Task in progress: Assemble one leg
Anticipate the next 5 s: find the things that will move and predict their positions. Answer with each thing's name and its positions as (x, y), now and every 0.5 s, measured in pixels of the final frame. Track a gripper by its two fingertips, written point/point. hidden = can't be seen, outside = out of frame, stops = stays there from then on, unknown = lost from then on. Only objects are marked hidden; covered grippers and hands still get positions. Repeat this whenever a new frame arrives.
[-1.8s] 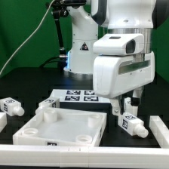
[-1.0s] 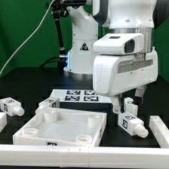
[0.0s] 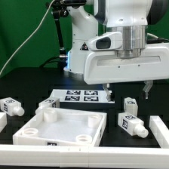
white table leg with tags: (131, 107) (131, 107) (131, 107) (131, 107) (131, 107) (131, 107) (130, 105) (128, 95) (127, 84) (127, 86) (126, 92)
robot gripper: (111, 101)/(145, 99) (110, 98)/(144, 97) (111, 99)/(144, 99) (112, 100)/(145, 101) (115, 104)/(146, 105) (117, 106)/(146, 107) (121, 105)/(139, 105) (122, 97)/(137, 96) (121, 87)/(138, 85) (120, 85)/(138, 83) (119, 88)/(137, 87)

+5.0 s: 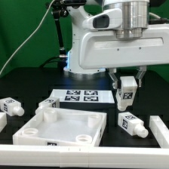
white table leg with tags: (126, 92) (109, 87) (102, 87) (96, 88) (92, 94) (86, 106) (86, 110) (86, 115) (87, 118) (87, 119) (88, 120)
robot gripper: (119, 88)/(137, 87) (101, 79)/(121, 79) (93, 80)/(114, 79) (87, 81)/(108, 79) (83, 84)/(104, 84) (76, 95)/(98, 97) (77, 100)/(98, 101) (77, 104)/(98, 105) (75, 106)/(99, 107) (72, 102)/(102, 104) (69, 99)/(106, 100)

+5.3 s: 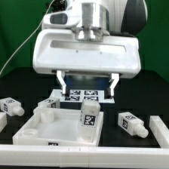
white table leg with tags: (89, 120) (89, 120) (89, 120) (89, 120) (89, 120) (89, 120) (88, 120) (96, 121) (104, 121) (109, 122) (109, 122)
white square tabletop: (61, 128) (61, 128) (61, 128) (61, 128) (61, 128) (61, 128) (61, 128) (68, 129) (76, 129) (80, 129) (80, 129)
robot gripper: (67, 97)/(107, 98) (68, 97)/(109, 99) (70, 98)/(111, 99) (72, 99)/(113, 99) (69, 105)/(110, 106) (74, 109)/(103, 109) (78, 109)/(100, 109) (88, 108)/(105, 110) (97, 108)/(110, 112) (97, 107)/(121, 113) (92, 109)/(129, 113)

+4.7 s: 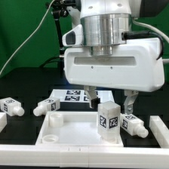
white table leg with tags: (109, 122) (109, 122) (109, 122) (109, 122) (110, 122) (113, 122) (122, 123) (130, 123) (133, 123) stops
white square tabletop: (80, 129) (80, 129) (80, 129) (80, 129) (80, 129) (85, 129) (96, 130) (102, 130) stops
white table leg with tags: (132, 124) (132, 124) (132, 124) (132, 124) (132, 124) (133, 124) (138, 125) (143, 125) stops
robot gripper: (95, 107)/(126, 114) (90, 110)/(131, 112) (91, 112)/(132, 109) (96, 113)/(127, 109) (100, 113)/(123, 109) (103, 112)/(124, 110) (111, 111)/(130, 112) (118, 110)/(137, 113) (112, 110)/(147, 112) (110, 111)/(152, 111) (113, 113)/(152, 110)

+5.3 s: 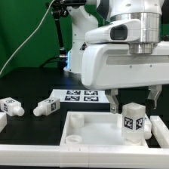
white table leg with tags: (133, 123) (133, 123) (135, 123) (138, 124) (139, 124) (139, 124) (139, 124) (139, 124) (139, 124) (141, 124) (141, 124)
white square tabletop: (103, 130) (102, 130) (105, 130) (108, 130) (108, 130) stops
white table leg with tags: (144, 125) (144, 125) (145, 125) (147, 125) stops
robot gripper: (117, 114)/(151, 109) (126, 113)/(143, 110) (126, 113)/(146, 111) (127, 112)/(149, 112) (131, 109)/(148, 113) (125, 109)/(152, 114) (118, 111)/(162, 114) (124, 112)/(165, 112) (127, 112)/(159, 111) (133, 112)/(153, 112) (131, 111)/(152, 113)

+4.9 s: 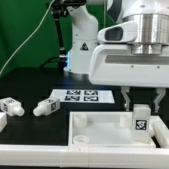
robot gripper: (131, 111)/(153, 112) (131, 109)/(149, 113) (128, 108)/(151, 115) (123, 108)/(159, 116) (124, 110)/(163, 115) (130, 111)/(158, 114) (133, 112)/(154, 114) (133, 110)/(152, 115) (131, 109)/(155, 116) (128, 109)/(160, 118) (123, 109)/(166, 119)

